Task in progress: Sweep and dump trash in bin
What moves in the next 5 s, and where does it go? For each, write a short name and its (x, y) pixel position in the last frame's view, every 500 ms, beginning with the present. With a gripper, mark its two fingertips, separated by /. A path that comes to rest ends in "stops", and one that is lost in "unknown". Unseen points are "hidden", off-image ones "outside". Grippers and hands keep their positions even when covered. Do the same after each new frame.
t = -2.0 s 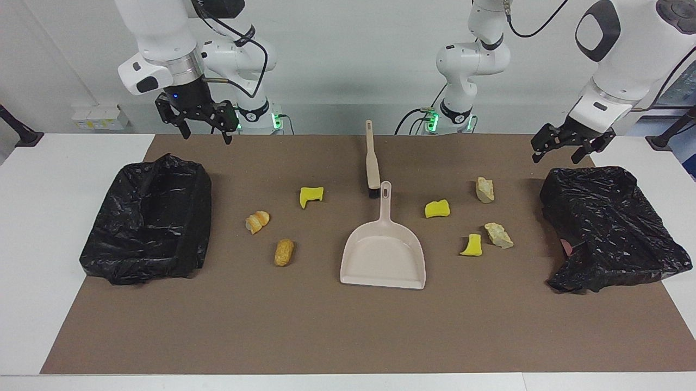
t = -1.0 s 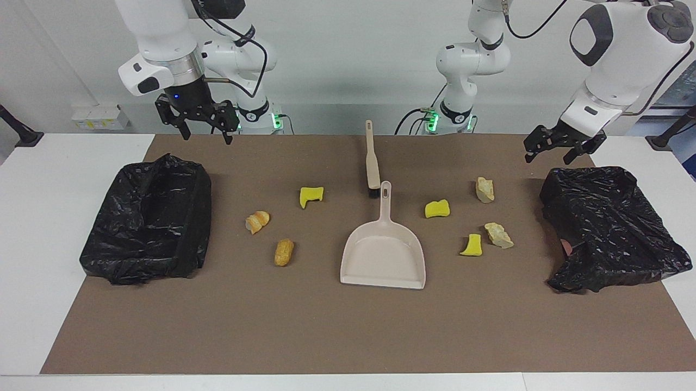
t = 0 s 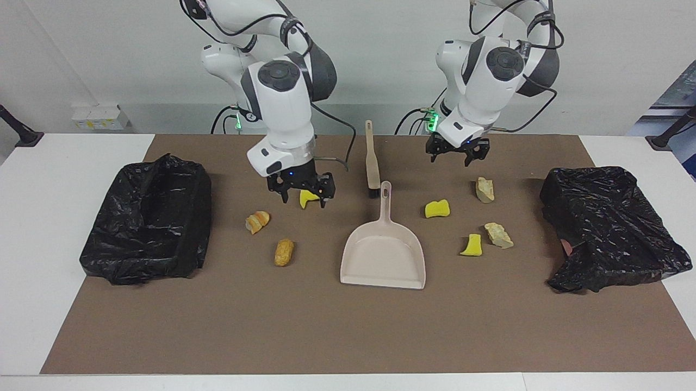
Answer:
beige dustpan: (383, 250) (383, 250) (383, 250) (383, 250) (381, 251) (374, 258) (379, 253) (365, 235) (362, 223) (367, 223) (374, 225)
beige hand brush: (372, 163) (372, 163) hidden hidden hidden hidden (399, 172) (444, 187) (493, 204) (518, 216) (500, 222)
robot's left gripper: (433, 161)/(464, 164) (396, 157)/(423, 160) (366, 148)/(391, 150) (358, 141)/(381, 142) (365, 148)/(374, 149) (373, 152)/(380, 151) (387, 153)/(394, 152) (423, 167)/(430, 165) (476, 185)/(483, 183) (510, 196)/(518, 195) (488, 202)/(496, 202)
robot's right gripper: (287, 201)/(321, 205) (340, 212)/(372, 217) (365, 205)/(395, 210) (376, 203)/(401, 207) (380, 204)/(392, 206) (371, 210)/(381, 211) (342, 209)/(352, 205) (317, 210)/(323, 202) (305, 218)/(306, 209) (317, 222)/(317, 213) (327, 221)/(328, 213)

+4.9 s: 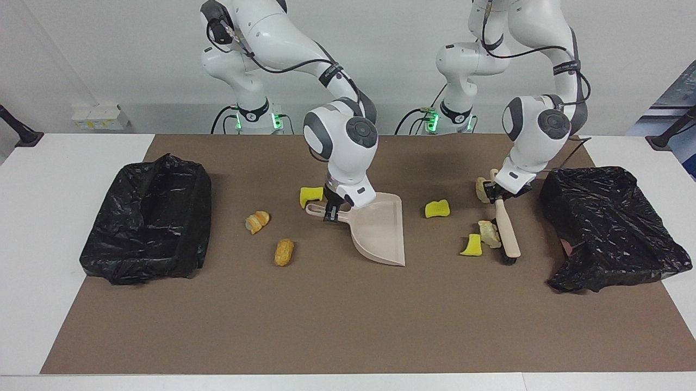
beige dustpan: (374, 226) (376, 222) (376, 222) (376, 221) (376, 220) (380, 214) (380, 210) (378, 210) (371, 211) (368, 211) (364, 217)
beige hand brush: (505, 223) (462, 218) (412, 209) (414, 198) (463, 185) (497, 167) (484, 166) (446, 180) (405, 189) (393, 191) (407, 192)
yellow sponge piece: (437, 209) (437, 209) (415, 197) (410, 195) (410, 195) (411, 195) (412, 193) (411, 193) (386, 193) (375, 192) (378, 197)
yellow sponge wedge: (472, 245) (451, 248) (382, 234) (370, 230) (369, 228) (373, 224) (372, 220) (370, 218) (363, 219) (361, 221) (357, 227)
pale bread chunk: (484, 190) (484, 190) (484, 190) (484, 190) (484, 190) (484, 190) (481, 192) (448, 211) (407, 224) (383, 227) (378, 233)
pale bread chunk: (490, 234) (449, 230) (394, 221) (389, 218) (386, 216) (389, 212) (388, 207) (385, 205) (374, 205) (366, 208) (364, 213)
robot's left gripper: (492, 202)/(500, 202) (448, 199)/(455, 197) (400, 189)/(407, 188) (392, 179)/(399, 178) (441, 166)/(447, 162) (475, 154)/(480, 150) (462, 149)/(468, 145) (430, 163)/(436, 160) (391, 172)/(398, 172) (377, 170)/(384, 170) (403, 171)/(410, 171)
robot's right gripper: (327, 221)/(328, 213) (330, 218)/(330, 209) (329, 218)/(330, 209) (329, 219)/(329, 211) (327, 222)/(327, 214) (333, 219)/(332, 211) (331, 216)/(330, 208) (330, 215)/(329, 207) (322, 214)/(321, 206) (320, 215)/(319, 207) (312, 221)/(312, 213)

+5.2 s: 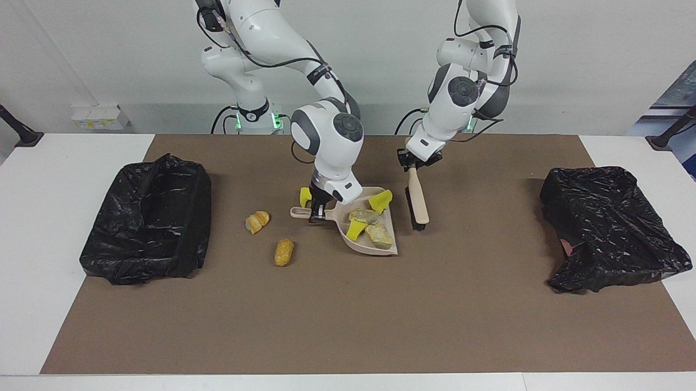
beige dustpan: (362, 219) (323, 219) (261, 204) (187, 187) (136, 184) (119, 186) (115, 180) (111, 173) (146, 182) (212, 212) (285, 242)
beige hand brush: (415, 192) (406, 181) (391, 169) (383, 165) stops
yellow sponge piece: (381, 200) (350, 200) (291, 183) (216, 165) (168, 164) (162, 173) (181, 179) (184, 180) (184, 180) hidden (184, 180)
yellow sponge wedge: (356, 229) (315, 227) (250, 213) (173, 196) (121, 192) (117, 193) (147, 198) (151, 215) hidden (151, 215) (151, 215)
pale bread chunk: (378, 236) (337, 237) (273, 223) (195, 204) (145, 200) (142, 207) (168, 212) (174, 212) (174, 212) hidden (174, 212)
pale bread chunk: (363, 215) (328, 214) (268, 199) (193, 181) (143, 179) (139, 184) (163, 189) (158, 194) hidden (158, 194) (158, 194)
robot's left gripper: (405, 171)/(412, 171) (400, 164)/(407, 163) (379, 150)/(386, 150) (373, 153)/(390, 151) (403, 170)/(429, 167) (451, 197)/(479, 195) (486, 188)/(517, 188) (506, 168)/(539, 169) (511, 168)/(544, 169) (521, 162)/(555, 162) (522, 151)/(559, 153)
robot's right gripper: (312, 222)/(312, 214) (278, 222)/(281, 213) (207, 198)/(212, 189) (118, 179)/(123, 170) (57, 175)/(63, 166) (51, 168)/(56, 160) (43, 154)/(48, 145) (27, 132)/(34, 123) (76, 145)/(85, 137) (163, 166)/(175, 162) (265, 192)/(278, 190)

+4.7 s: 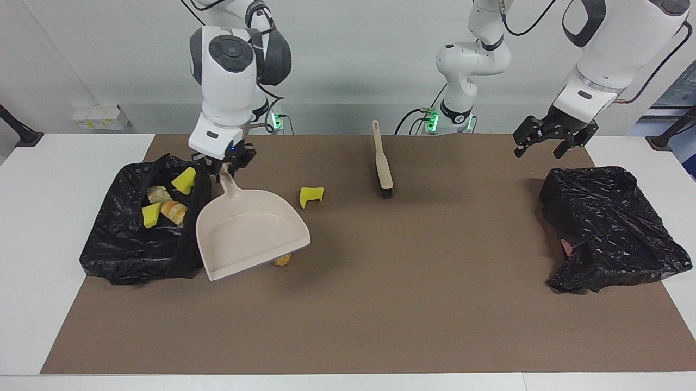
beige dustpan: (249, 227) (316, 255) (358, 261) (388, 262) (397, 261) stops
robot's left gripper: (520, 156)/(556, 156) (523, 150)/(560, 152) (526, 149)/(562, 150) (522, 143)/(558, 145) (521, 142)/(556, 145) (520, 142)/(556, 145) (519, 144)/(555, 147) (486, 171)/(523, 176) (427, 203)/(461, 206) (386, 219)/(416, 219) (386, 218)/(403, 218)
robot's right gripper: (213, 179)/(225, 176) (303, 200)/(315, 200) (365, 210)/(376, 210) (379, 214)/(389, 214) (386, 211)/(396, 211) (385, 214)/(397, 213) (379, 186)/(401, 184) (365, 145)/(390, 143) (367, 137)/(389, 134) (365, 139)/(384, 136) (371, 137)/(377, 137)

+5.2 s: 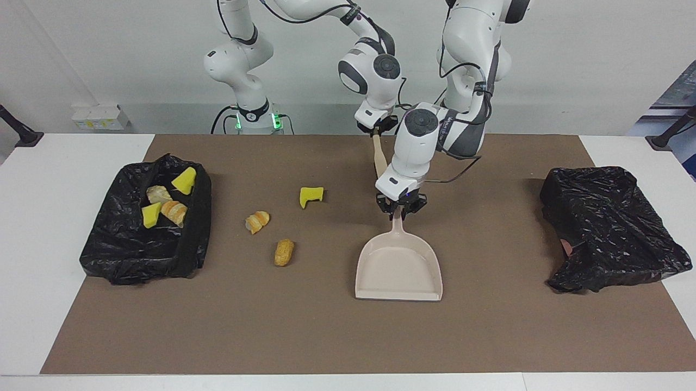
beige dustpan: (398, 263) (412, 269) (415, 250) (399, 228) (383, 207) (370, 203) (378, 214) (378, 214) (377, 213) (369, 205) (361, 198)
beige hand brush: (381, 161) (358, 151) (295, 165) (243, 189) (246, 208) (260, 230) (286, 226) (336, 203) (339, 188) (302, 186) (292, 183)
small striped croissant: (258, 222) (258, 222) (258, 222) (258, 222) (259, 222) (276, 232) (299, 227) (355, 204) (370, 202) (366, 194) (359, 187)
golden bread roll: (284, 252) (284, 252) (284, 252) (284, 252) (284, 252) (284, 252) (307, 243) (356, 224) (371, 222) (363, 212) (355, 206)
robot's left gripper: (391, 219)/(401, 219) (415, 221)/(425, 223) (436, 205)/(445, 210) (438, 201)/(443, 209) (421, 188)/(424, 196) (408, 183)/(411, 190) (413, 188)/(418, 195) (413, 189)/(418, 196) (413, 190)/(418, 197) (409, 187)/(412, 195) (398, 180)/(401, 187)
robot's right gripper: (372, 136)/(378, 135) (357, 125)/(364, 125) (303, 135)/(311, 137) (258, 154)/(266, 157) (258, 176)/(265, 179) (263, 196)/(270, 196) (275, 195)/(283, 193) (319, 172)/(326, 170) (325, 155)/(333, 154) (301, 150)/(308, 151) (290, 152)/(298, 154)

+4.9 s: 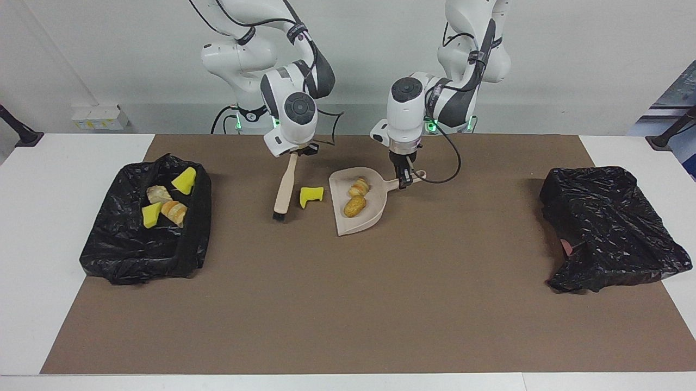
beige dustpan: (361, 199) (361, 196) (362, 195) (395, 216) (435, 223) (485, 214) (542, 197) (598, 185) (639, 196) (655, 195) (662, 187)
beige hand brush: (286, 185) (310, 179) (335, 172) (347, 168) (364, 164) (377, 162) stops
notched yellow sponge piece: (311, 195) (325, 190) (351, 175) (379, 194) (416, 199) (463, 188) (519, 172) (572, 162) (603, 174) (598, 183) (599, 187)
small striped croissant: (359, 188) (359, 186) (359, 187) (390, 205) (429, 210) (475, 201) (531, 186) (586, 175) (620, 185) (615, 193) (606, 201)
golden bread roll: (355, 206) (355, 203) (356, 203) (389, 224) (430, 231) (479, 223) (535, 206) (591, 195) (622, 206) (603, 216) (581, 212)
robot's left gripper: (399, 181)/(401, 188) (399, 179)/(401, 186) (400, 180)/(403, 187) (429, 197)/(433, 204) (476, 204)/(481, 213) (534, 195)/(540, 204) (595, 183)/(600, 192) (654, 167)/(661, 176) outside outside outside
robot's right gripper: (292, 152)/(299, 154) (306, 147)/(313, 147) (326, 140)/(333, 139) (331, 137)/(339, 137) (363, 133)/(370, 133) (370, 134)/(377, 134) (368, 135)/(375, 135) (364, 137)/(382, 137) (347, 159)/(374, 161) (292, 169)/(322, 174) (239, 137)/(275, 143)

